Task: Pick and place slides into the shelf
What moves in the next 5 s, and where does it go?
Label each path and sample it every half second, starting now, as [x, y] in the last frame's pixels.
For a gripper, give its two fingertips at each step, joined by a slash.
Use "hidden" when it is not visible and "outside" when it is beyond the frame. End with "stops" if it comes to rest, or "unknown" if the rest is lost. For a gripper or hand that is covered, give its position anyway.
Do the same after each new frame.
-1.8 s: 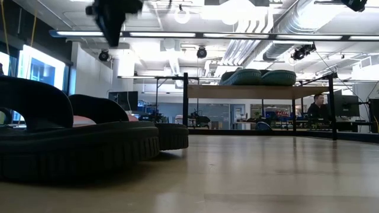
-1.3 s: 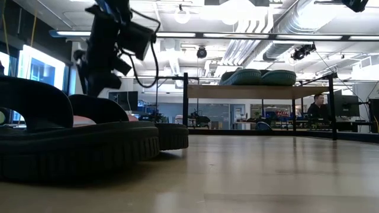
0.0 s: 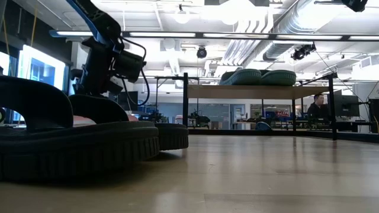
pink slide sandal: [82, 125] [82, 125] [82, 118] [117, 48] hidden [240, 18] [231, 72] [219, 99] [213, 116] [209, 124] [207, 127]
robot's left gripper: [81, 111]/[85, 118] [83, 115]/[84, 116] [82, 109]/[82, 109] [105, 58]/[105, 58] outside outside [232, 65]/[232, 65] [221, 96]/[221, 96] [212, 102]/[212, 102] [206, 117]/[206, 117] [204, 117]/[204, 118]

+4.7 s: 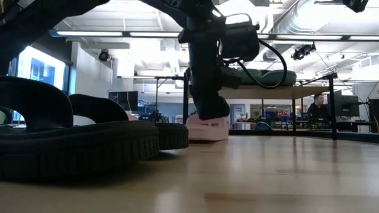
robot's left gripper: [205, 117]/[205, 117] [204, 116]/[204, 118] [204, 116]/[207, 122] [209, 105]/[212, 111] [205, 104]/[209, 109] [205, 85]/[210, 89] [196, 69]/[201, 72] [186, 55]/[191, 57] [176, 26]/[181, 25] [177, 31]/[181, 27] [148, 48]/[152, 46]

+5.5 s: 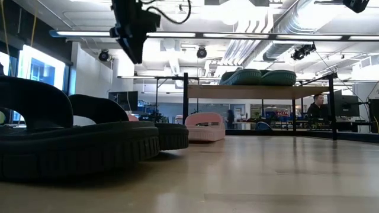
pink slide sandal: [123, 125] [123, 125] [123, 125] [123, 125] [123, 125] [123, 125] [122, 125] [122, 125] [127, 107] [143, 40] [173, 6]
robot's left gripper: [136, 64]/[140, 65] [129, 81]/[132, 84] [125, 97]/[126, 101] [122, 103]/[123, 107] [108, 115]/[109, 121] [120, 111]/[121, 118] [115, 113]/[117, 119] [115, 118]/[115, 119] [118, 100]/[118, 100] [133, 45]/[133, 45] outside

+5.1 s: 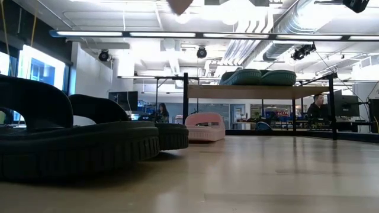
pink slide sandal: [179, 1] hidden hidden [248, 18] [249, 51] [255, 91] [256, 106] [247, 118] [246, 124] [240, 126] [240, 128]
robot's left gripper: outside outside outside outside [254, 47]/[254, 47] [256, 89]/[256, 89] [253, 97]/[253, 97] [247, 111]/[247, 111] [241, 113]/[241, 113] [238, 115]/[238, 116] [237, 113]/[238, 118]

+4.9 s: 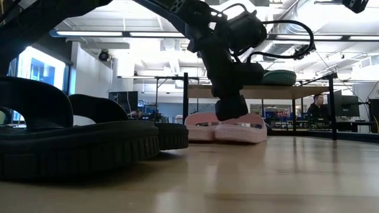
robot's left gripper: [237, 114]/[238, 118] [239, 97]/[242, 105] [226, 91]/[227, 92] [187, 79]/[184, 74] [174, 133]/[173, 133] [190, 141]/[190, 141] [201, 137]/[201, 137] [206, 135]/[206, 135] [209, 134]/[209, 134] [210, 131]/[210, 131] [197, 85]/[197, 84]

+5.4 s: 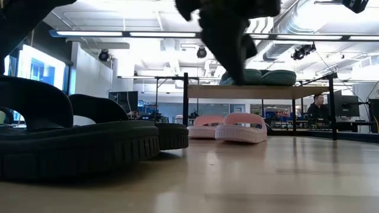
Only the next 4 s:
robot's left gripper: [238, 85]/[238, 85] [224, 141]/[224, 141] [238, 134]/[238, 134] [238, 130]/[238, 130] [236, 128]/[236, 129] [254, 127]/[254, 127] [295, 92]/[295, 92] [325, 18]/[325, 17] outside

